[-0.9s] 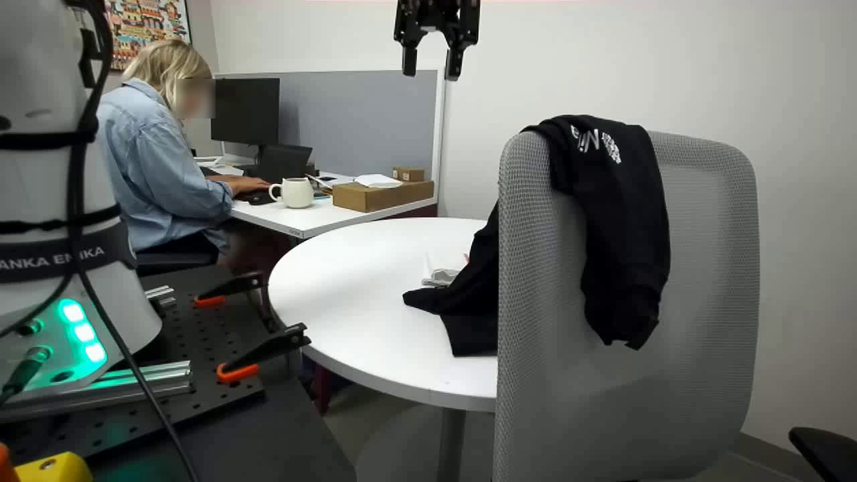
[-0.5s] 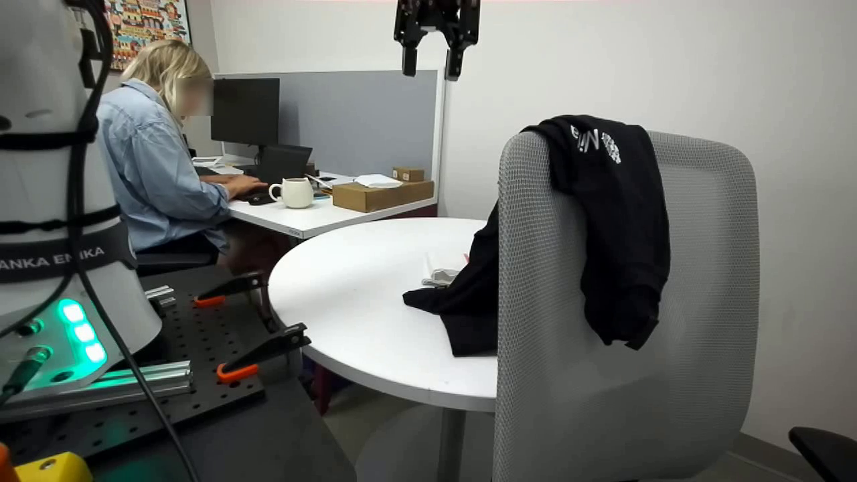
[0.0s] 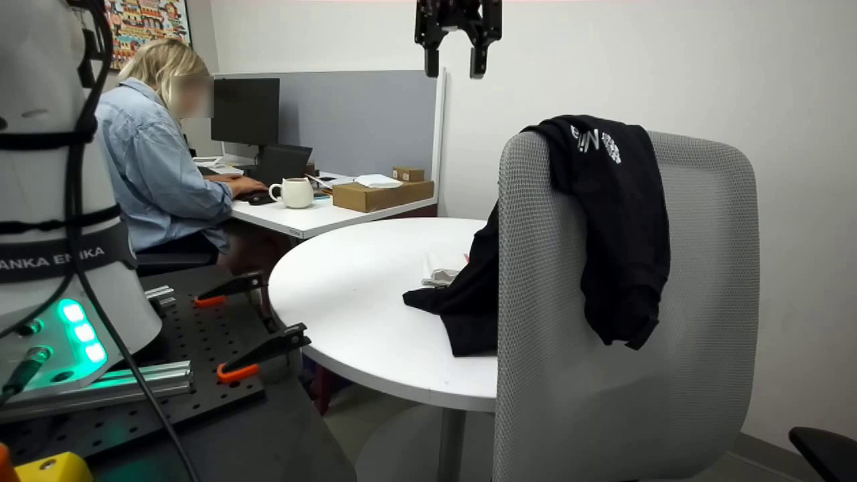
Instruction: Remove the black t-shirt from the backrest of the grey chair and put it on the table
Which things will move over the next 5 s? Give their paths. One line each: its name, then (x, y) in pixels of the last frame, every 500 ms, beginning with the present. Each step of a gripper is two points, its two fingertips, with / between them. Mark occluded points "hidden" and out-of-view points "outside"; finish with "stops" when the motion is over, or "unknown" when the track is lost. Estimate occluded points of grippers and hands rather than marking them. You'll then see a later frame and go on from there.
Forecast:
black t-shirt: (554, 234) (554, 234) (554, 234) (556, 234) (557, 233) (558, 233) (558, 230) (561, 215) (557, 161) (548, 88) (513, 83)
gripper: (477, 80)/(435, 79) (540, 96)/(493, 103) (603, 78)/(545, 99) (592, 126)/(546, 139) (585, 133)/(568, 139) (585, 133)/(569, 138) (585, 122)/(567, 128) (578, 117)/(571, 119) (573, 26)/(567, 27) outside outside

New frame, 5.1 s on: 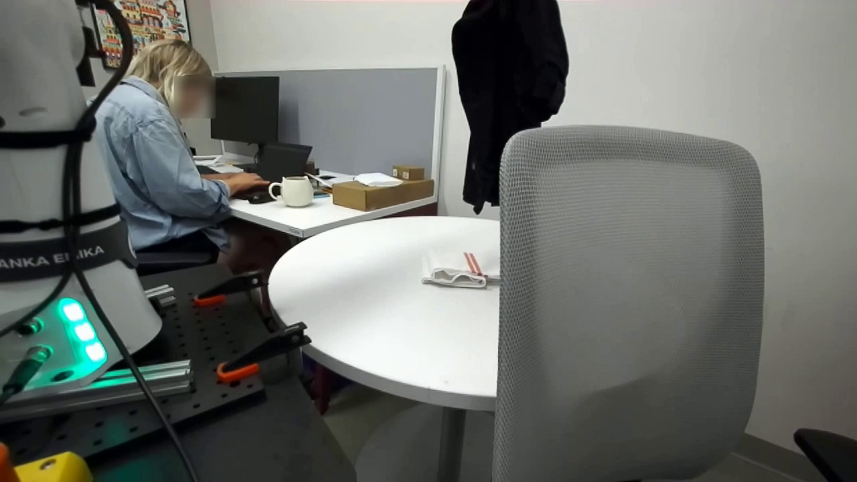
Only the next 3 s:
black t-shirt: (508, 84) (405, 125) (393, 159) (388, 193) (379, 222) stops
gripper: outside (412, 31)/(408, 32) (390, 95)/(386, 95) (400, 133)/(397, 133) (380, 172)/(367, 170) (391, 177)/(364, 170) (434, 179)/(404, 170)

